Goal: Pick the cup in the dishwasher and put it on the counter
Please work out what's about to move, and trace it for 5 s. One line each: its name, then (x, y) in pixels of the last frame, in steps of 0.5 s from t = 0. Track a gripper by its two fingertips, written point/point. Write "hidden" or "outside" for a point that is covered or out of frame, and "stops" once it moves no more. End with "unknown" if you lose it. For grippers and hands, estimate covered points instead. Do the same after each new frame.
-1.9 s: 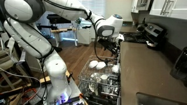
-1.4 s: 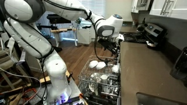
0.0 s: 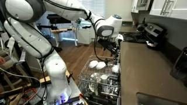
gripper: (111, 56)/(105, 51) (109, 58)/(103, 53) (110, 62)/(104, 59) (111, 68)/(105, 64) (109, 73)/(103, 69) (108, 74)/(103, 70) (108, 73)/(102, 69) (108, 76)/(103, 72) (109, 77)/(104, 73) (110, 77)/(106, 75) (110, 77)/(109, 76)

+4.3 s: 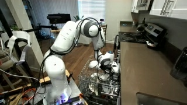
gripper: (110, 77)/(105, 74) (110, 77)/(108, 76) (110, 77)/(109, 76) (110, 77)/(109, 76) (110, 77)/(109, 76) (110, 77)/(108, 76) (111, 73)/(108, 71) (111, 73)/(106, 70) (110, 76)/(105, 72) (108, 77)/(105, 75) (109, 77)/(105, 73)

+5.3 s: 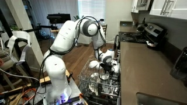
gripper: (110, 77)/(106, 74) (109, 77)/(107, 75) (109, 77)/(107, 75) (108, 76)/(108, 76) (109, 76)/(107, 75) (108, 77)/(107, 76) (108, 77)/(108, 76) (108, 77)/(107, 76) (108, 76)/(107, 76) (107, 75)/(106, 74) (106, 74)/(105, 73)

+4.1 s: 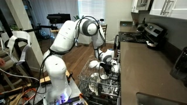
white cup: (104, 79) (104, 78) (104, 78) (104, 77) (105, 75) (105, 75) (105, 74) (105, 73) (106, 72) (105, 71) (106, 69)
gripper: (108, 76)/(107, 75) (106, 74)/(106, 74) (106, 74)/(105, 73) (106, 73)/(105, 72) (106, 71)/(105, 70) (106, 71)/(105, 70) (106, 70)/(105, 69) (106, 68)/(105, 68) (107, 68)/(106, 67) (106, 68)/(105, 67) (106, 65)/(105, 65)

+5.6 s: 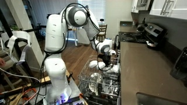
gripper: (107, 67)/(106, 67) (108, 69)/(107, 68) (109, 69)/(105, 67) (110, 68)/(104, 65) (109, 67)/(104, 64) (110, 68)/(104, 65) (111, 68)/(105, 66) (112, 69)/(108, 67) (114, 70)/(109, 68) (113, 71)/(110, 70) (112, 70)/(111, 70)

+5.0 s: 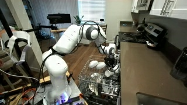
gripper: (112, 70)/(111, 70) (112, 70)/(111, 70) (112, 70)/(110, 69) (111, 69)/(109, 68) (109, 68)/(108, 67) (109, 66)/(108, 66) (110, 66)/(107, 65) (110, 67)/(105, 65) (110, 69)/(106, 67) (109, 69)/(108, 68) (109, 69)/(108, 69)

